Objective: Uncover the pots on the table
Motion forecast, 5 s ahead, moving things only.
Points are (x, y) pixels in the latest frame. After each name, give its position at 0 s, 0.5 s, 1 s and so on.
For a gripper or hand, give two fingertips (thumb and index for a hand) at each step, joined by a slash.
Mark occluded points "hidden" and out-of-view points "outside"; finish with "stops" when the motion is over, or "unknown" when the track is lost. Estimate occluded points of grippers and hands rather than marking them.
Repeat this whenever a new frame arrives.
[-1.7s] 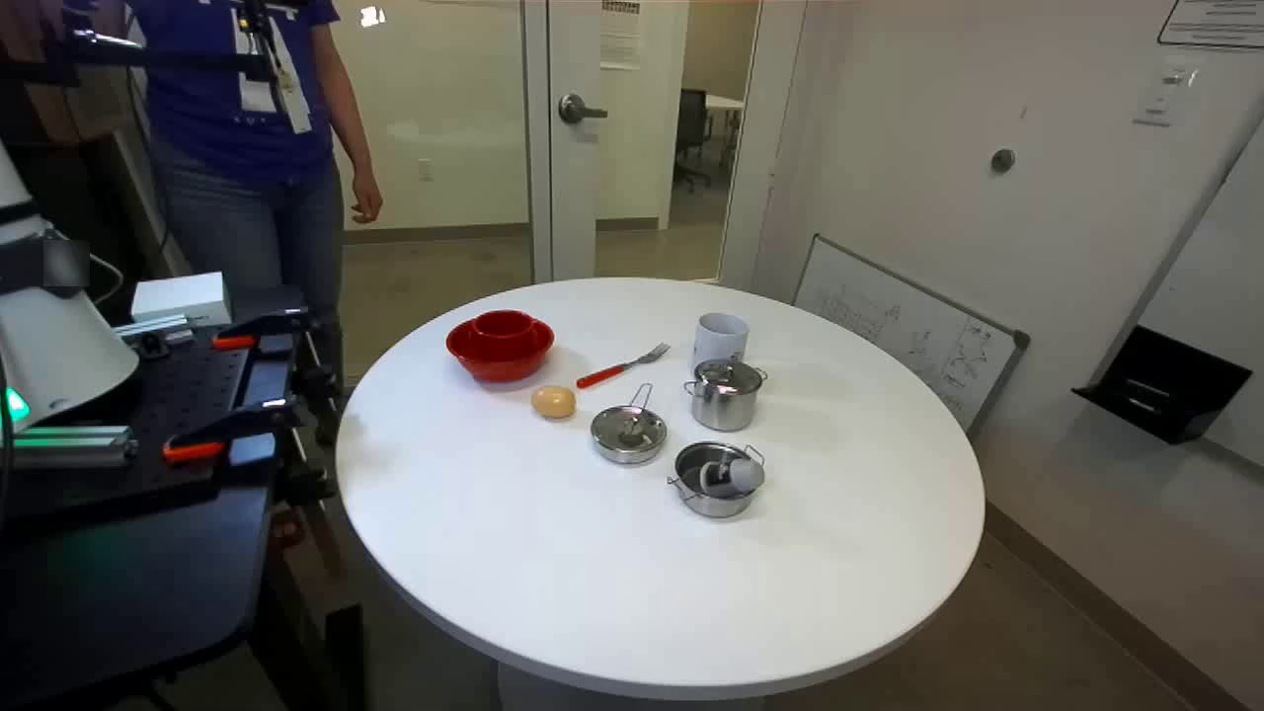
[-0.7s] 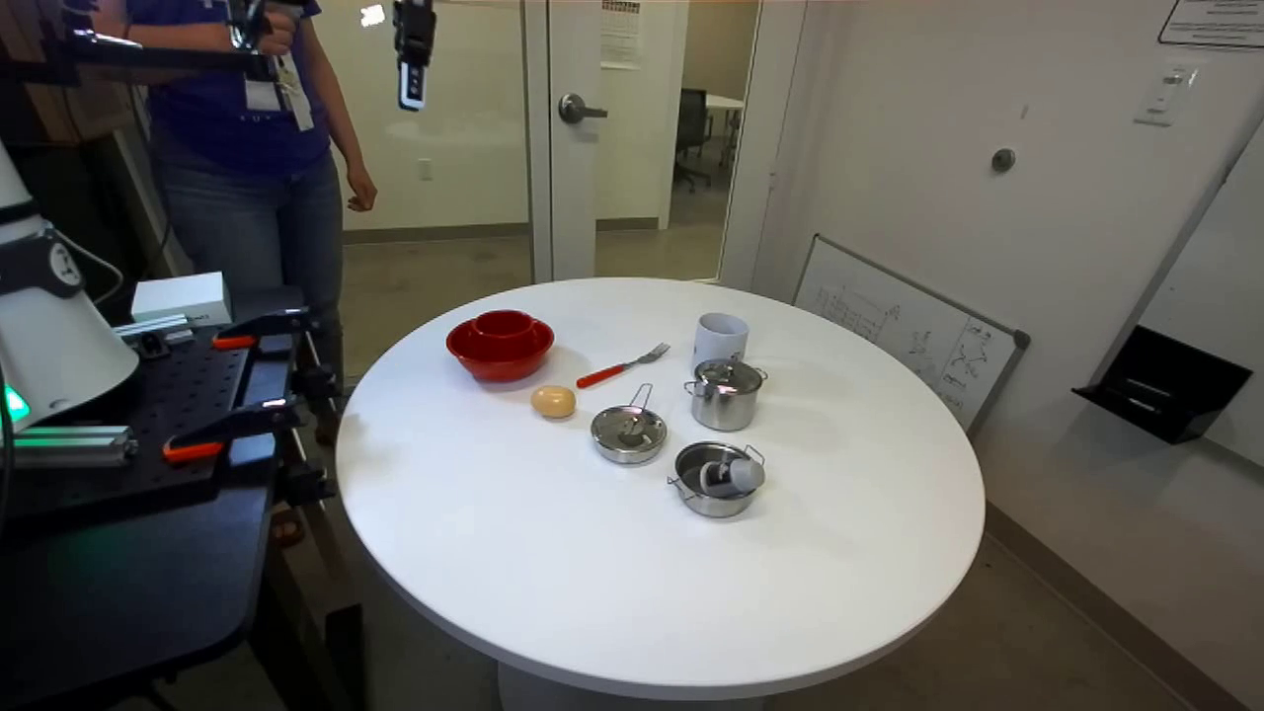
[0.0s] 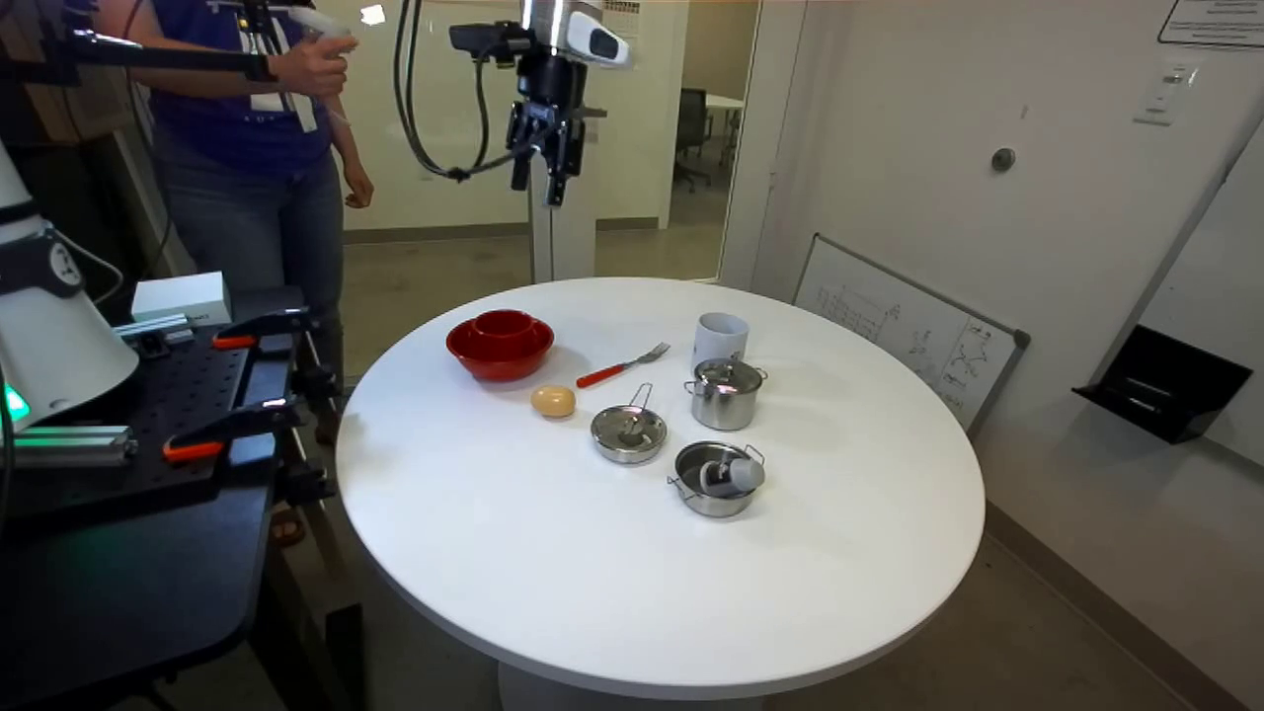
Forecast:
human hand on the left: (354, 41)/(346, 65) (270, 22)/(269, 39) (186, 2)/(192, 14) (230, 15)/(239, 34) (267, 24)/(275, 47) (283, 46)/(287, 68) (268, 41)/(276, 64) (239, 21)/(249, 42) (212, 3)/(222, 23) stops
gripper: (553, 210)/(521, 193) (582, 223)/(550, 200) (591, 241)/(563, 217) (653, 305)/(625, 280) (708, 341)/(679, 316) (743, 362)/(714, 336) (749, 372)/(724, 348) (761, 378)/(736, 353) (762, 372)/(740, 347) (751, 376)/(733, 351) (738, 382)/(726, 364)

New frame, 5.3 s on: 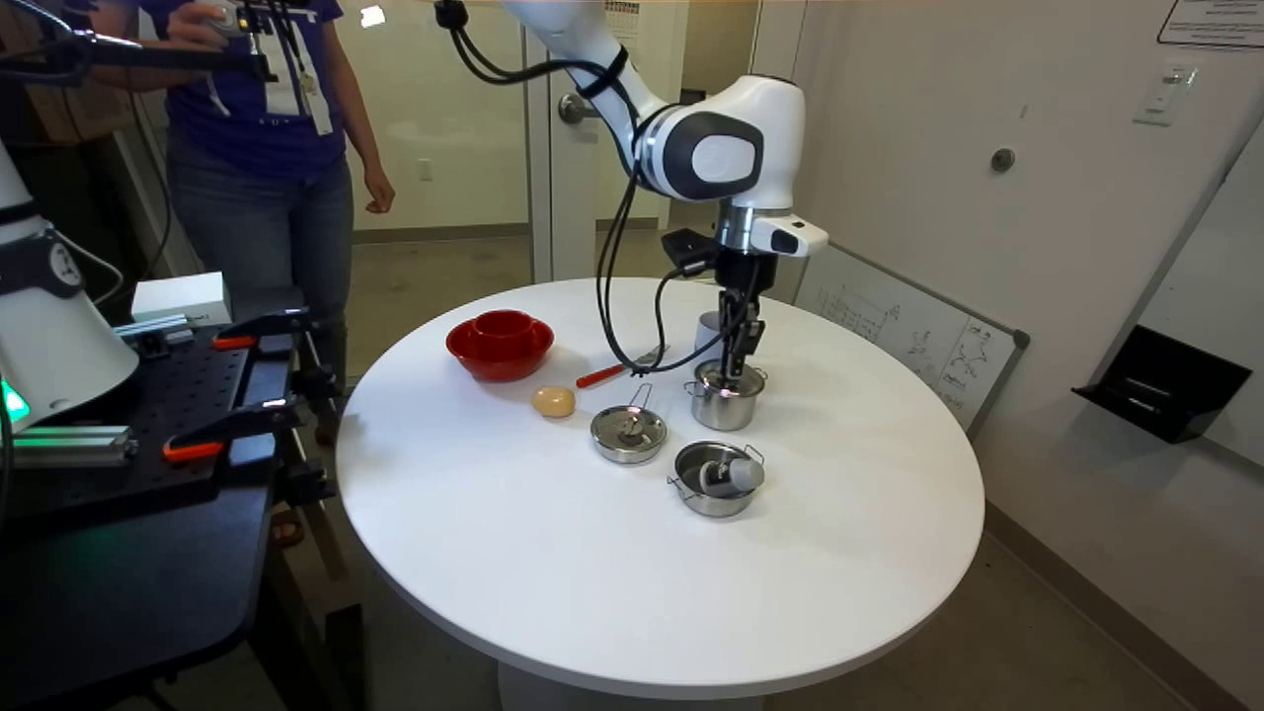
small steel pot lid: (729, 375) (731, 365) (733, 338) (667, 346) (598, 371) (524, 419) (505, 440) (527, 440) (541, 450) (541, 459) (541, 460)
gripper: (735, 379)/(729, 369) (732, 374)/(729, 369) (735, 335)/(733, 331) (685, 325)/(687, 321) (587, 361)/(595, 357) (518, 408)/(531, 404) (495, 432)/(509, 428) (520, 432)/(532, 426) (534, 444)/(545, 439) (531, 450)/(550, 441) (526, 448)/(572, 425)

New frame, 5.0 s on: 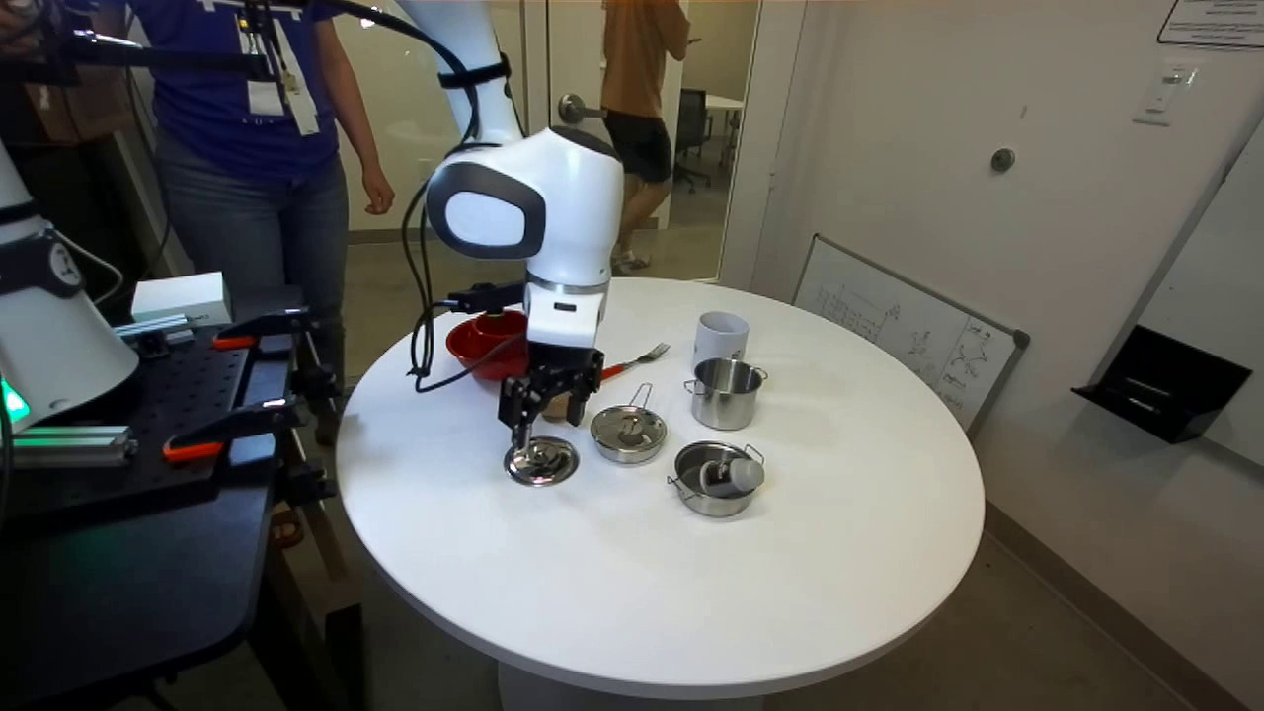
human hand on the left: outside outside (124, 2)/(130, 18) (135, 22)/(142, 40) (143, 2)/(148, 17) (180, 4)/(178, 26) (190, 11)/(187, 32) (200, 14)/(196, 36) (203, 25)/(201, 45) (200, 31)/(196, 53) (197, 32)/(194, 53)
gripper: (526, 448)/(572, 425) (559, 399)/(603, 373) (587, 369)/(610, 337) (611, 363)/(607, 325) (615, 377)/(594, 334) (613, 395)/(587, 354) (624, 415)/(591, 376) (631, 425)/(596, 386) (634, 429)/(605, 397) (629, 436)/(613, 418) (627, 429)/(626, 428)

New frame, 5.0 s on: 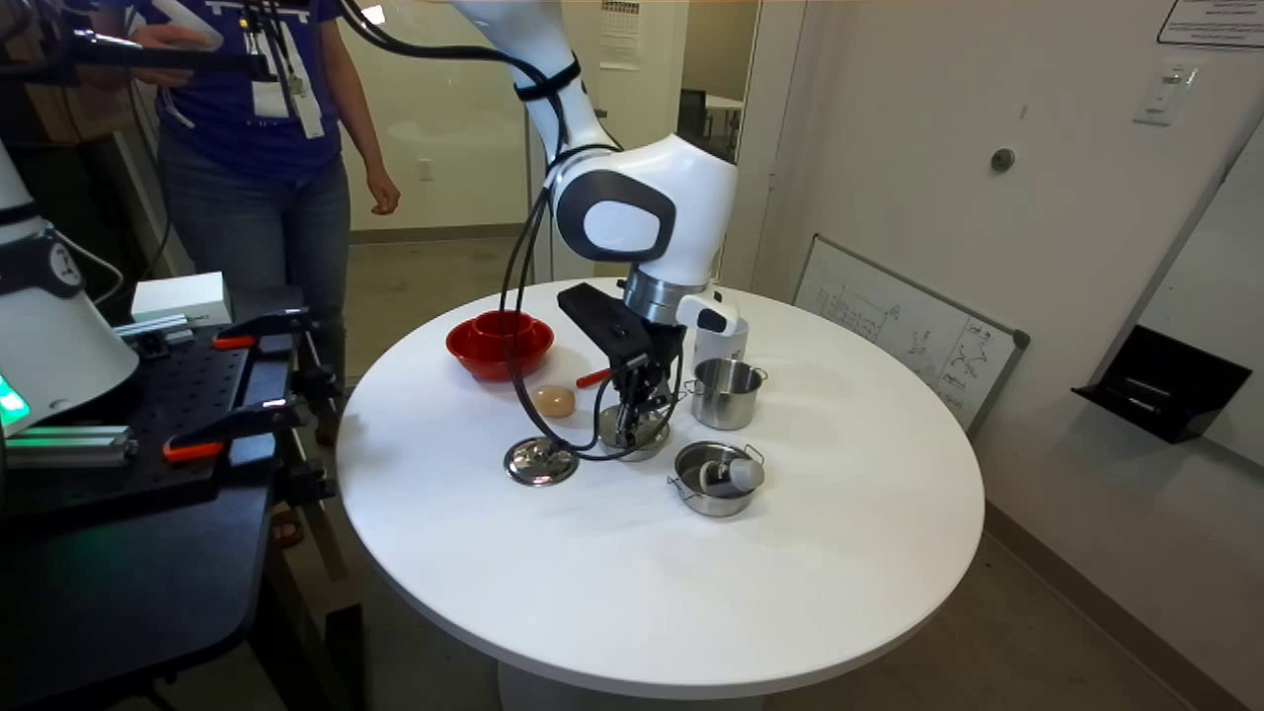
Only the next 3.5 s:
steel pan lid: (632, 425) (632, 425) (636, 413) (623, 419) (607, 454) (602, 480) (607, 491) (608, 494)
human hand on the left: (197, 32)/(194, 53) (166, 8)/(164, 26) outside outside outside outside outside outside
gripper: (627, 429)/(626, 428) (627, 429)/(627, 428) (636, 416)/(635, 415) (618, 421)/(618, 420) (591, 459)/(591, 458) (591, 477)/(591, 476) (603, 491)/(601, 483) (610, 506)/(601, 468)

